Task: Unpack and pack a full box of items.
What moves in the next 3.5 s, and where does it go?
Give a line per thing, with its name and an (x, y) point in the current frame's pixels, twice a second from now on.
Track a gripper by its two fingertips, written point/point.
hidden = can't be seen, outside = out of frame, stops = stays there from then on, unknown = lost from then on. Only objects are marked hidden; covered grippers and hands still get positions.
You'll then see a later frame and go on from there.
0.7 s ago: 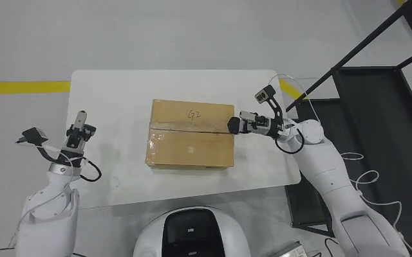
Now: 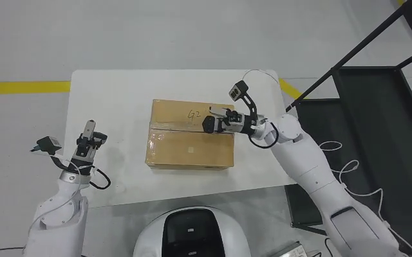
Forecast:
robot's right gripper: (212, 107)/(202, 124) (178, 107)/(182, 123) (185, 108)/(191, 126) (216, 106)/(216, 125) (236, 116)/(240, 127) (255, 110)/(248, 118) (258, 108)/(249, 117) (258, 108)/(249, 117)

